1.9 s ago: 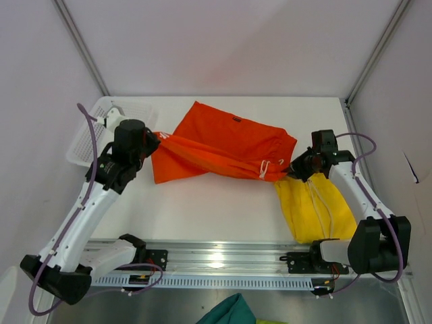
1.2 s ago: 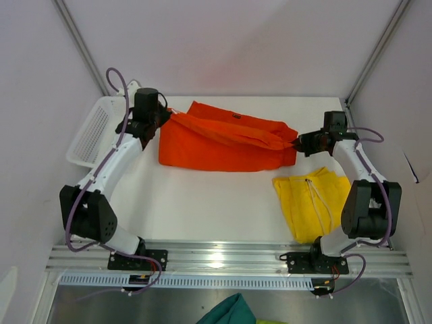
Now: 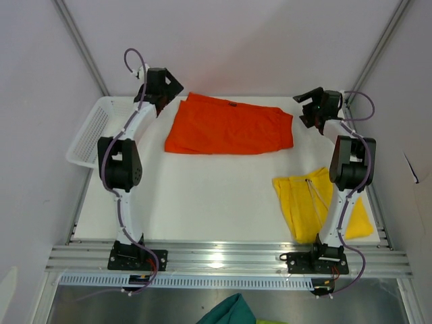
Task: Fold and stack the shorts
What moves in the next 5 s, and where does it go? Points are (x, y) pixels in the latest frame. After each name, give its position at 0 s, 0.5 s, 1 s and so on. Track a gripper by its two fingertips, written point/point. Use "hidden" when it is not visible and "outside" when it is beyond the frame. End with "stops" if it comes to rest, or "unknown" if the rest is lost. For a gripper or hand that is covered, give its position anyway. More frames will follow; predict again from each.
orange shorts: (225, 127) (224, 127) (215, 129) (208, 153) (208, 155) (208, 155) (208, 155) (208, 155) (207, 154) (207, 152) (206, 149)
robot's left gripper: (165, 102)/(180, 88) (175, 108)/(194, 97) (169, 119)/(189, 109) (184, 138)/(205, 132) (212, 151)/(231, 151) (231, 153)/(248, 164) (242, 148)/(254, 164) (249, 163)/(253, 171) (252, 166)/(252, 166) (258, 155)/(258, 155) (265, 146)/(265, 146)
robot's right gripper: (294, 99)/(300, 116) (280, 116)/(294, 127) (264, 139)/(277, 142) (240, 180)/(261, 180) (260, 158)/(280, 165) (263, 158)/(277, 163) (265, 160)/(275, 164) (265, 160)/(273, 163) (268, 162)/(270, 164) (267, 163)/(270, 164) (267, 163)/(273, 166)

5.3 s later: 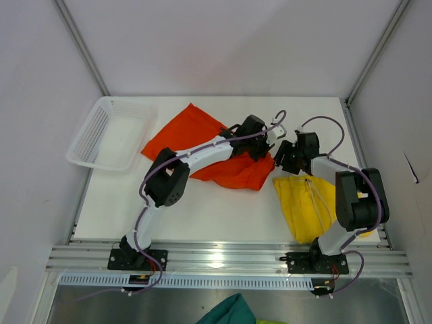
orange shorts: (206, 150) (206, 149) (205, 148) (202, 146) (201, 145) stops
robot's left gripper: (265, 156)/(265, 156) (264, 158)/(264, 158) (261, 153)/(261, 153) (258, 150)/(258, 150) (257, 150)/(257, 150) (258, 152)/(258, 152) (258, 153)/(258, 153) (258, 154)/(258, 154) (255, 154)/(257, 156) (240, 152)/(251, 161) (254, 172)/(254, 172)
robot's right gripper: (271, 163)/(282, 168) (283, 156)/(293, 161) (271, 158)/(278, 161) (266, 159)/(268, 160) (270, 155)/(271, 156) (269, 153)/(283, 162) (261, 155)/(271, 164) (259, 159)/(265, 165) (258, 166)/(259, 166) stops

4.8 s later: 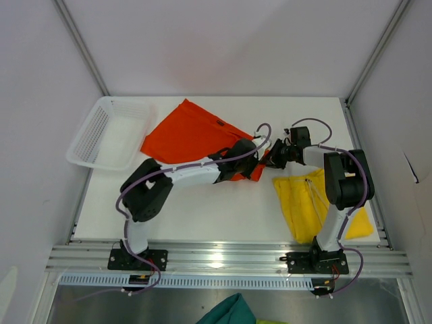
orange shorts: (201, 142) (201, 143) (201, 143) (201, 144) (202, 145) (203, 146) (204, 145) (205, 144) (207, 148) (212, 155) (216, 162)
robot's left gripper: (254, 168)/(254, 168) (255, 175)/(255, 175) (250, 180)/(250, 180) (251, 182)/(251, 182) (236, 162)/(236, 162) (239, 172)/(239, 172) (240, 172)/(240, 172) (240, 172)/(240, 172) (241, 173)/(241, 173) (237, 182)/(237, 182) (228, 169)/(231, 169)
robot's right gripper: (260, 163)/(260, 164) (260, 163)/(260, 164) (259, 165)/(259, 165) (253, 161)/(260, 167) (249, 158)/(260, 166) (247, 164)/(258, 173) (247, 171)/(257, 182) (249, 168)/(255, 178) (250, 170)/(253, 173) (252, 172)/(252, 172) (272, 171)/(272, 171)

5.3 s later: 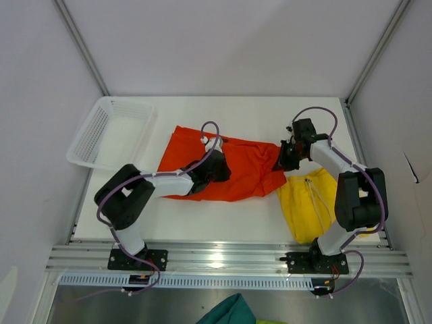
orange shorts: (219, 166) (219, 167) (215, 166) (213, 164) (216, 165) (218, 167) (219, 167) (217, 167) (212, 168) (209, 170) (207, 171)
robot's left gripper: (227, 171)/(230, 171) (228, 159)/(228, 159) (230, 163)/(230, 163) (229, 165)/(229, 165) (196, 154)/(201, 152) (163, 168)/(172, 164) (167, 169)/(171, 167) (172, 183)/(175, 181) (174, 184)/(177, 183) stops
robot's right gripper: (275, 170)/(275, 170) (276, 173)/(276, 173) (265, 158)/(265, 158) (248, 150)/(248, 150) (264, 153)/(264, 153) (273, 161)/(273, 161) (273, 158)/(273, 158) (264, 142)/(264, 142) (243, 149)/(243, 149) (217, 155)/(217, 155) (188, 167)/(202, 173)

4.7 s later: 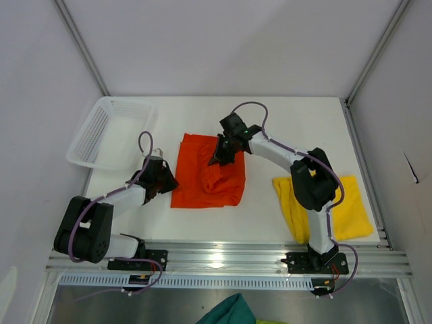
orange shorts: (209, 171) (207, 172) (207, 172) (207, 172) (207, 172) (206, 172) (205, 172) (204, 171) (202, 175) (199, 185) (198, 188)
robot's left gripper: (175, 185)/(178, 184) (175, 185)/(178, 184) (166, 178)/(170, 176) (163, 175)/(170, 171) (168, 164)/(175, 159) (172, 160)/(176, 157) (173, 158)/(173, 158) (171, 159)/(171, 159) (172, 158)/(172, 158) stops
robot's right gripper: (211, 165)/(211, 165) (177, 161)/(192, 168) (187, 156)/(199, 162) (184, 143)/(202, 148) (189, 157)/(207, 160) (182, 158)/(200, 160) (183, 156)/(194, 157) (175, 161)/(189, 161) (175, 164)/(189, 162) (175, 182)/(187, 176) (174, 180)/(189, 173)

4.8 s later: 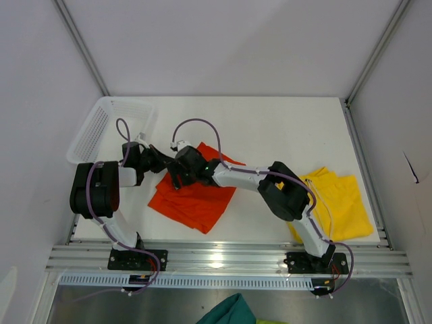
robot's left gripper: (174, 160)/(174, 160) (174, 158)/(175, 158) (175, 157)/(175, 156) (175, 157)/(175, 157) (175, 157)/(175, 157) (166, 156)/(175, 148) (168, 167)/(174, 163) (168, 179)/(168, 179) (172, 178)/(172, 178) (184, 167)/(184, 167) (168, 162)/(188, 156)
robot's right gripper: (174, 183)/(189, 176) (180, 165)/(194, 157) (180, 164)/(190, 155) (185, 161)/(185, 161) (178, 165)/(178, 165) (182, 162)/(182, 162) (185, 159)/(185, 159) (185, 159)/(185, 159) (191, 158)/(191, 158) (210, 157)/(211, 157) (214, 150)/(234, 147)

